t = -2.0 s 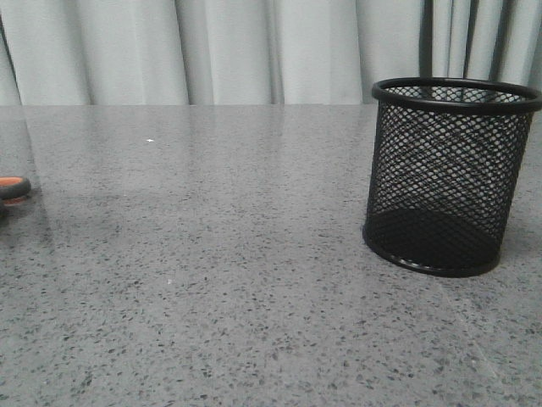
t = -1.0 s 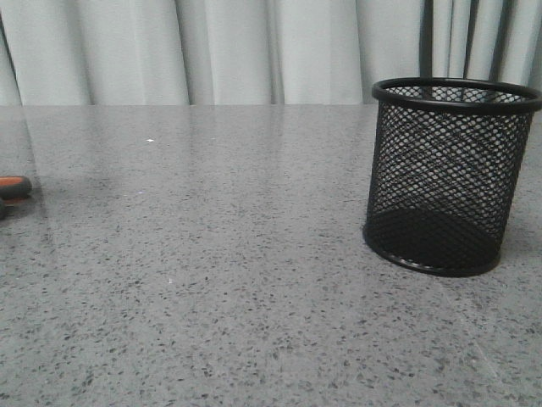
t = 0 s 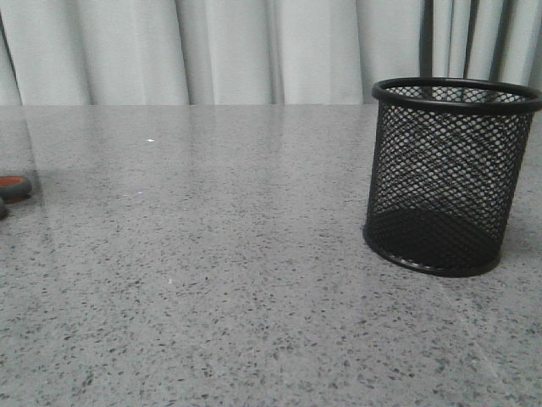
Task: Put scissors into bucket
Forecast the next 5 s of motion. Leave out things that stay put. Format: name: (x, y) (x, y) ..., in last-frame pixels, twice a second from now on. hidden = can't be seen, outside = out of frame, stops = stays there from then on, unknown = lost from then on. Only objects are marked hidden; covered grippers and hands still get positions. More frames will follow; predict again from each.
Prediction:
grey and orange scissors: (8, 193) (8, 193) (13, 196) (17, 191) (18, 80) hidden hidden hidden hidden hidden (401, 12)

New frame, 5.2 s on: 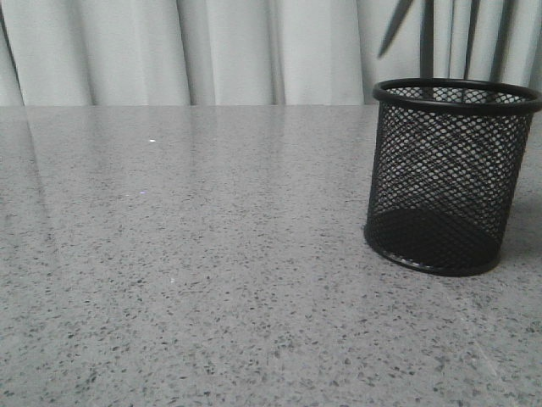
grey and orange scissors: (401, 12) (474, 21) (449, 50) (439, 69) (464, 80) (469, 83) stops
black mesh bucket: (446, 176) (446, 176) (442, 170) stops

